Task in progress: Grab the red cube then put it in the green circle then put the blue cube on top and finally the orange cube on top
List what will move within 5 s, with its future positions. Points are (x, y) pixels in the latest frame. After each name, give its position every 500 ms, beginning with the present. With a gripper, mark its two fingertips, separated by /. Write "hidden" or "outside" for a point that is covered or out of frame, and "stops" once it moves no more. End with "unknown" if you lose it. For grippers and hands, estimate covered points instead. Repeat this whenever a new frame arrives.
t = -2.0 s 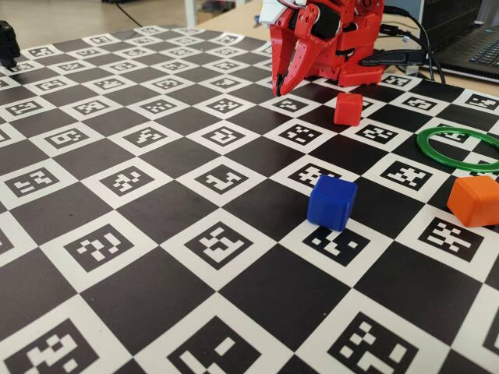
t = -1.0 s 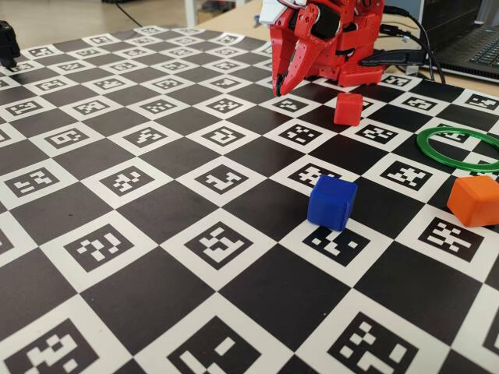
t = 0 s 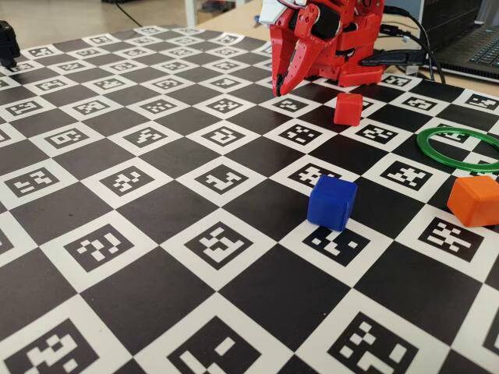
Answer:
red robot gripper: (282, 93)/(275, 94) (282, 93)/(275, 94) (282, 93)/(275, 94) (281, 77)/(274, 78) (279, 65)/(274, 65) outside outside (331, 69)/(347, 62) (348, 87)/(356, 76) (346, 110)/(354, 94) (341, 125)/(351, 106)

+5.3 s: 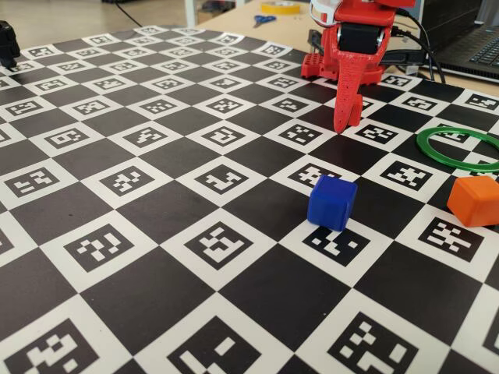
red cube: (349, 109) (348, 110) (348, 110) (347, 109) (350, 102) (365, 93) (396, 86) (440, 89) (476, 100) (479, 114) (473, 124)
red robot gripper: (338, 132)/(349, 112) (341, 135)/(350, 114) (344, 135)/(350, 115) (347, 128)/(351, 114) (350, 120)/(353, 107) (365, 111)/(367, 98) (397, 103)/(397, 92) (439, 107)/(440, 95) (474, 118)/(476, 106) (476, 133)/(479, 120) (469, 142)/(474, 129)

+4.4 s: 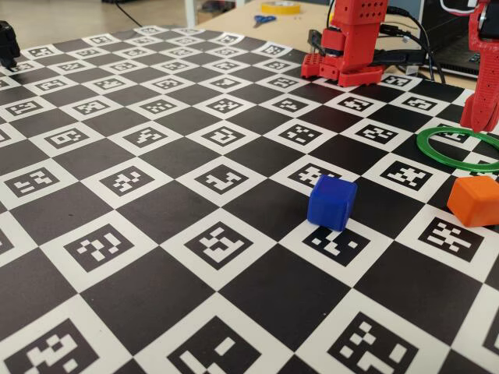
red cube: (480, 112) (474, 122) (468, 132) (465, 138) stops
red robot gripper: (477, 131)/(480, 118) (470, 140)/(475, 127) (463, 149)/(470, 136) (456, 156)/(467, 142) (447, 159)/(468, 142) (444, 153)/(472, 136) (461, 131)/(482, 117) (485, 105)/(494, 93) outside outside (483, 76)/(491, 67)

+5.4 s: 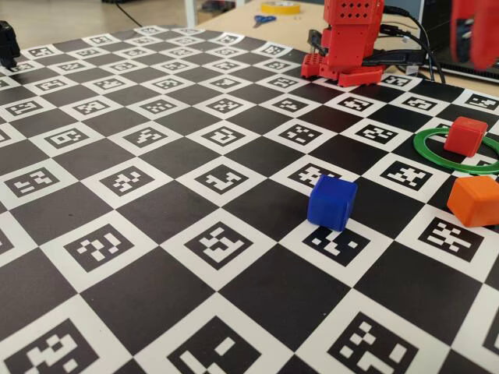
blue cube: (332, 203) (332, 203) (332, 203) (332, 203) (332, 203) (332, 203) (333, 202) (336, 190) (341, 161) (347, 131) (351, 95)
red robot gripper: (480, 69)/(461, 62) (419, 127)/(416, 106) (359, 185)/(372, 150) (321, 224)/(343, 184) (318, 241)/(340, 197) (319, 244)/(338, 203) (323, 235)/(338, 204) (328, 217)/(340, 193) (334, 187)/(345, 164) (340, 156)/(350, 136) (345, 118)/(354, 101)

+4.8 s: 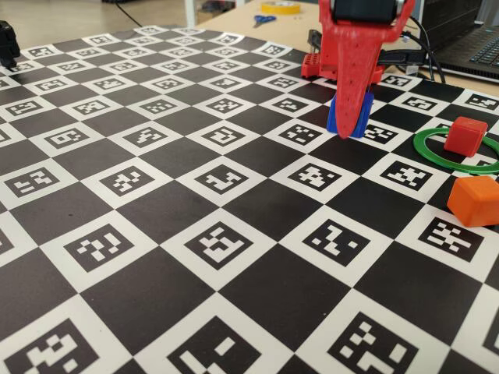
blue cube: (350, 114) (352, 68) (387, 41) (451, 31) (481, 49) (480, 76) (475, 97) (475, 104) (476, 107) stops
red robot gripper: (344, 137)/(353, 119) (347, 89)/(356, 75) (375, 59)/(394, 49) (440, 47)/(457, 39) (475, 65)/(484, 55) (474, 93)/(483, 82) (468, 113)/(479, 102) (468, 120)/(479, 109) (467, 123)/(479, 111) (465, 127)/(479, 113) (454, 120)/(478, 106)

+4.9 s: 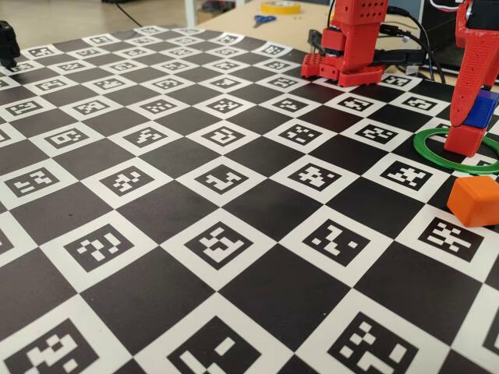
red robot gripper: (455, 126)/(479, 111) (450, 96)/(471, 84) outside outside (458, 95)/(469, 90) (457, 132)/(469, 123) (439, 165)/(466, 148) (425, 191)/(489, 173) (430, 202)/(496, 184) (439, 210)/(497, 192) (447, 216)/(497, 199)

